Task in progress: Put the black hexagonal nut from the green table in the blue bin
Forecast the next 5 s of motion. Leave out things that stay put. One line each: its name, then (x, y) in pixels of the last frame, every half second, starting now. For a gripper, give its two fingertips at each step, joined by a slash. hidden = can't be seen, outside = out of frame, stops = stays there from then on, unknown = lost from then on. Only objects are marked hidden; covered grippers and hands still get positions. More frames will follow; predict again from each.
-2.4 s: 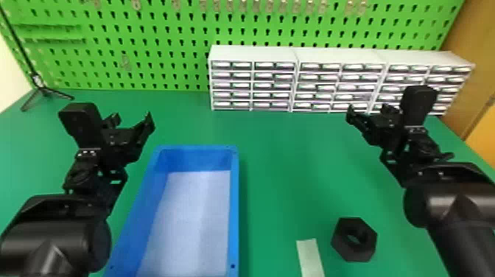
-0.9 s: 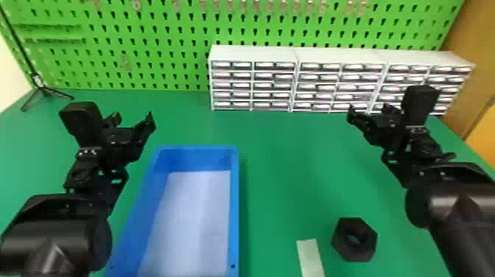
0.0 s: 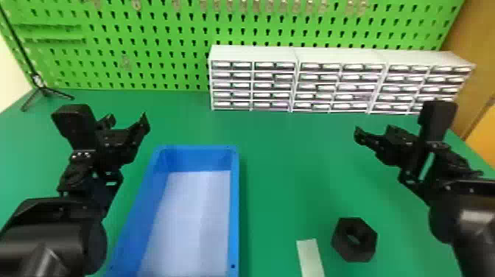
robot's left gripper: (113, 116)/(142, 114) (110, 116)/(140, 114) (106, 116)/(136, 115) stops
robot's right gripper: (356, 128)/(385, 127) (363, 152)/(390, 149) (368, 177)/(392, 166) (379, 208)/(396, 188) (387, 231)/(397, 204) (382, 244)/(389, 214) (383, 242)/(390, 212) (388, 243)/(395, 213) (392, 242)/(399, 211) (384, 238)/(391, 208) (362, 232)/(369, 202)

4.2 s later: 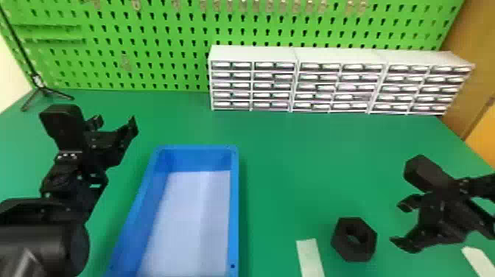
black hexagonal nut: (354, 239) (354, 239) (354, 239) (354, 239) (354, 239) (354, 239) (352, 238) (356, 232) (358, 205) (328, 174) (268, 152)
robot's right gripper: (391, 241)/(398, 211) (371, 232)/(379, 202) (357, 233)/(364, 204) (350, 229)/(358, 202) (347, 231)/(355, 204) (347, 232)/(353, 209) (349, 230)/(352, 222) (353, 225)/(355, 217) (358, 198)/(361, 191) (327, 164)/(329, 156) (267, 143)/(269, 135)

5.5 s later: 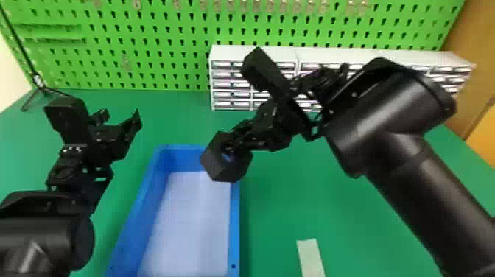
black hexagonal nut: (227, 157) (196, 180) (184, 194) (184, 198) (188, 198) (198, 187) (203, 185) (204, 187) stops
robot's right gripper: (226, 148)/(229, 139) (191, 170)/(194, 160) (182, 184)/(185, 175) (182, 187)/(185, 177) (183, 190)/(188, 171) (186, 193)/(195, 158) (186, 193)/(195, 158) (191, 186)/(201, 152) (229, 143)/(243, 116) (263, 124)/(281, 105) (285, 114)/(308, 102)

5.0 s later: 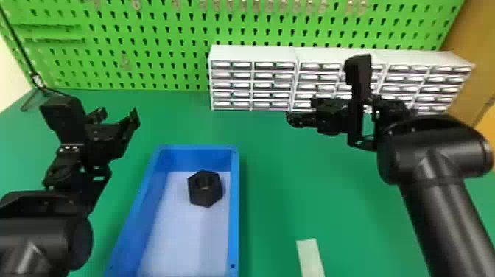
robot's left gripper: (105, 109)/(133, 109) (105, 108)/(134, 108) (106, 110)/(135, 110) (110, 114)/(138, 114) (112, 118)/(140, 118) (114, 116)/(142, 116) (111, 113)/(141, 113) stops
robot's right gripper: (285, 114)/(308, 102) (297, 110)/(324, 106) (304, 115)/(332, 113) (311, 123)/(341, 122) (318, 128)/(349, 128) (316, 130)/(347, 130) (316, 132)/(347, 132) (315, 132)/(345, 132) (316, 132)/(347, 132) (318, 131)/(348, 131) (322, 132)/(352, 133)

